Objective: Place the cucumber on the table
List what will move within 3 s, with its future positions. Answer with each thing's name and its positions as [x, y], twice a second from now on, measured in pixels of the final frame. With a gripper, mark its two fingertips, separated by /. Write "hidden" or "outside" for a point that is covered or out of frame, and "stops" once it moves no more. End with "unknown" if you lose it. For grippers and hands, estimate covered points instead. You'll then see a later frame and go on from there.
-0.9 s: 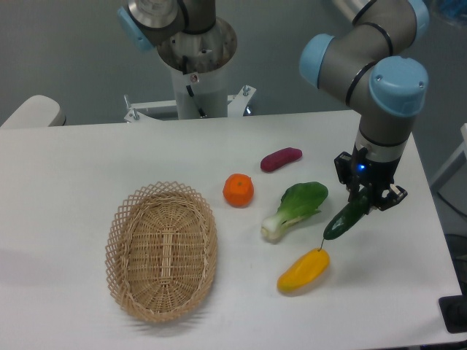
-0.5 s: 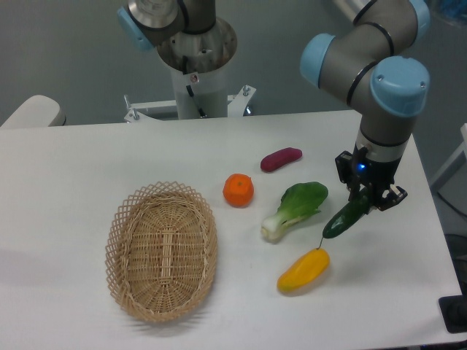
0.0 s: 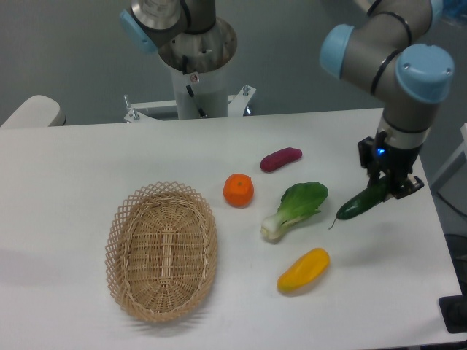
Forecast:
green cucumber: [363, 202] [371, 193] [368, 209] [361, 219] [360, 222] stops
gripper: [383, 197]/[375, 189] [391, 187]/[385, 178] [385, 206]/[377, 198] [374, 214]/[365, 207] [378, 219]/[361, 207] [400, 229]/[366, 205] [390, 236]/[352, 209]

